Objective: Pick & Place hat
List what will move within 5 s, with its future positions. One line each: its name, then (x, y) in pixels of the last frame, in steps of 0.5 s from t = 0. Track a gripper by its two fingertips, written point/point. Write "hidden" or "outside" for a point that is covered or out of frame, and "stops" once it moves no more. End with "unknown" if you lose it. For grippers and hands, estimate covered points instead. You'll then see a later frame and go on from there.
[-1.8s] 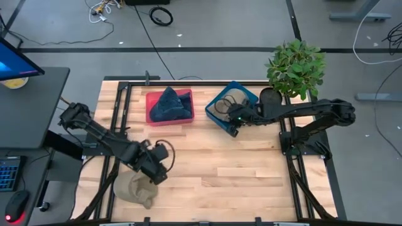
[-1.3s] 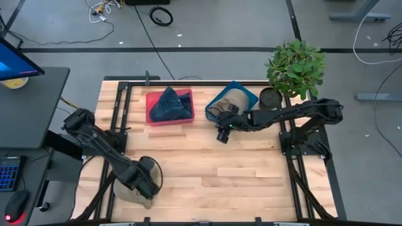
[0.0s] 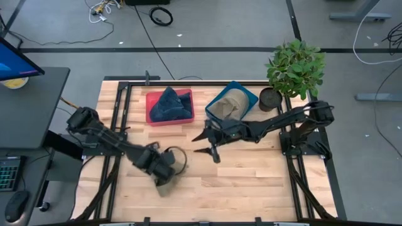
beige cap: (165, 178) (185, 162) (194, 155) (196, 154) (199, 151) (208, 136) (228, 108) (230, 105) (229, 107) stops
robot's left gripper: (162, 166)/(163, 166) (188, 150)/(188, 150) (190, 144)/(190, 144) (195, 143)/(195, 143) (195, 139)/(195, 141) (194, 135)/(195, 142) (193, 139)/(195, 147) stops
robot's right gripper: (194, 152)/(192, 142) (192, 155)/(191, 145) (191, 152)/(190, 142) (197, 145)/(198, 137) (200, 143)/(200, 141) (214, 128)/(214, 127) (244, 96)/(246, 95) (239, 102)/(241, 102) (234, 108)/(239, 106) (235, 97)/(240, 95) (229, 101)/(229, 101)

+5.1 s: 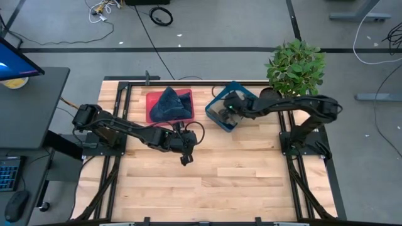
robot's left gripper: (193, 138)/(194, 145) (191, 136)/(193, 141) (179, 124)/(181, 129) (156, 111)/(158, 116) (166, 124)/(168, 128) (160, 117)/(161, 122) (157, 118)/(159, 123) (146, 115)/(147, 119) (152, 120)/(153, 125) (156, 130)/(156, 134) (156, 131)/(156, 136)
robot's right gripper: (228, 104)/(228, 104) (228, 111)/(228, 111) (234, 98)/(235, 97) (250, 100)/(251, 99) (244, 120)/(244, 120) (253, 130)/(253, 130) (250, 135)/(250, 134) stops

